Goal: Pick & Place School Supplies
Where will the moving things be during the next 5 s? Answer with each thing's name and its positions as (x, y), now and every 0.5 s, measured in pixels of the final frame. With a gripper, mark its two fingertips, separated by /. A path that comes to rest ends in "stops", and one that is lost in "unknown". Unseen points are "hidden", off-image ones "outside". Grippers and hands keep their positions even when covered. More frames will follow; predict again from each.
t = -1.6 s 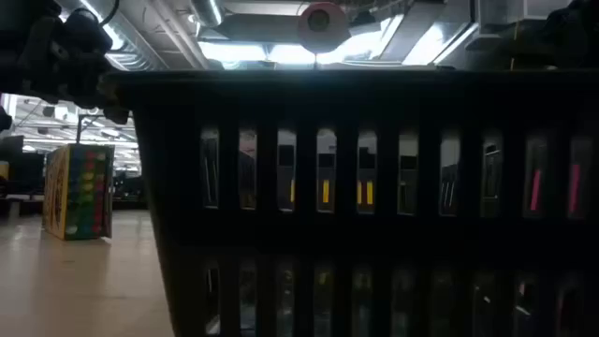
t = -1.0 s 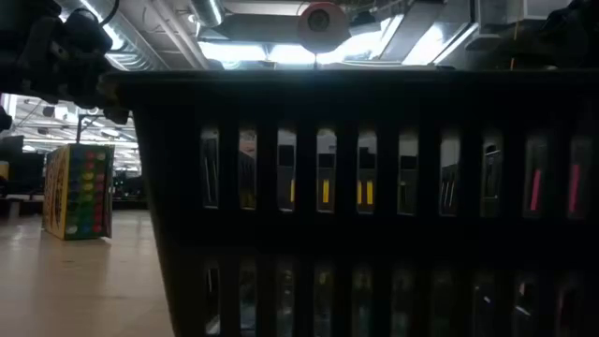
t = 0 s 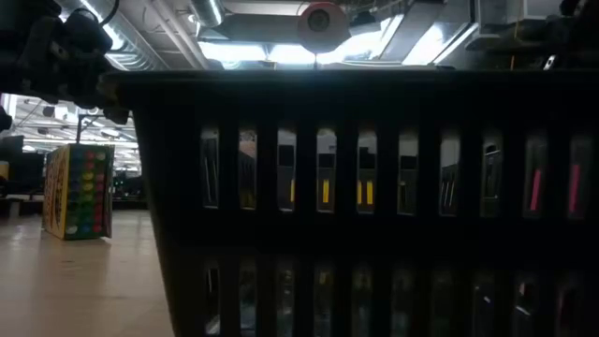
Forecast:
left gripper: (150, 101)/(155, 101) (155, 82)/(159, 82) (160, 62)/(163, 64) (150, 18)/(156, 21) outside outside outside outside outside outside outside
right gripper: (482, 86)/(488, 86) (478, 56)/(484, 57) (474, 26)/(480, 27) outside outside outside outside outside outside outside outside

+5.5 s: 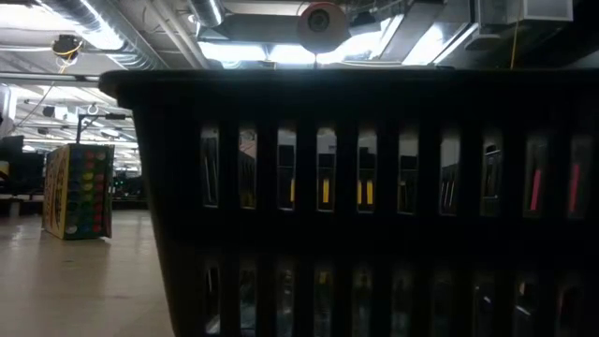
small crayon box with colored dots: (78, 192) (78, 192) (78, 192) (80, 192) (116, 163) (252, 49) hidden hidden hidden hidden hidden
left gripper: outside (101, 67)/(161, 73) (93, 130)/(167, 133) (106, 154)/(159, 154) (143, 137)/(172, 135) (230, 21)/(260, 19) outside outside outside outside outside

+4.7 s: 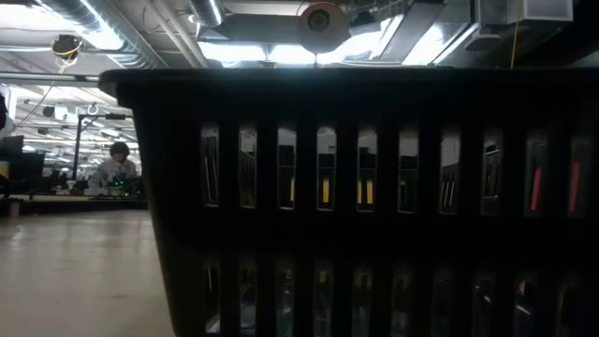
small crayon box with colored dots: hidden hidden (379, 3) (462, 3) (446, 4) hidden hidden hidden hidden hidden hidden
right gripper: outside outside outside outside outside outside outside outside outside (487, 94)/(533, 98) (479, 122)/(526, 125)

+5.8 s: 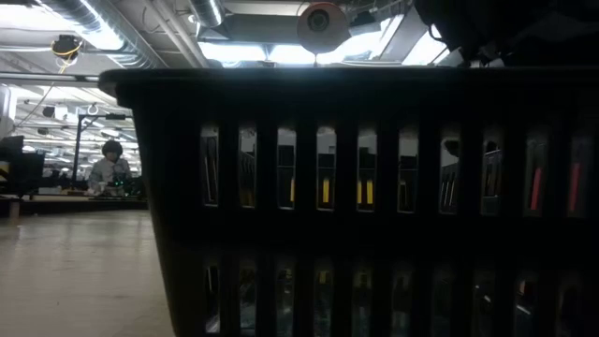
left gripper: outside outside outside outside outside outside (150, 73)/(190, 80) (173, 138)/(220, 138) (189, 160)/(235, 160) (195, 175)/(239, 175) (200, 189)/(243, 189)
right gripper: (463, 178)/(510, 178) (465, 181)/(505, 181) (467, 178)/(505, 178) (472, 159)/(509, 159) (425, 58)/(454, 50) outside outside outside outside outside outside

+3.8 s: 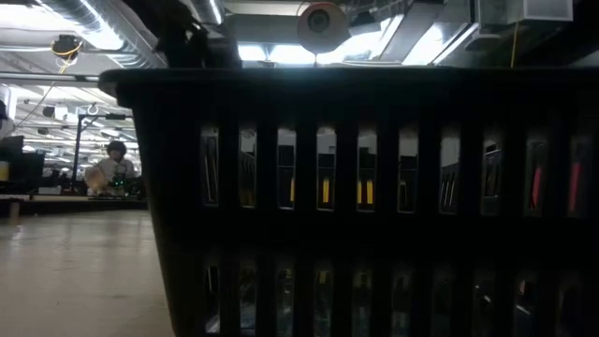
yellow Crayola box: hidden hidden hidden hidden hidden hidden (247, 124) (264, 32) hidden hidden hidden
left gripper: (187, 154)/(234, 154) (193, 169)/(238, 169) (198, 183)/(241, 183) (203, 193)/(241, 193) (210, 192)/(235, 192) (219, 169)/(234, 169) (225, 117)/(241, 117) outside outside outside outside

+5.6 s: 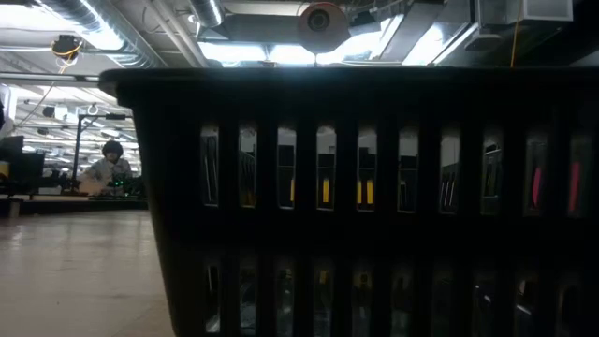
yellow Crayola box: hidden hidden (373, 21) (457, 31) (541, 42) hidden hidden hidden hidden hidden hidden

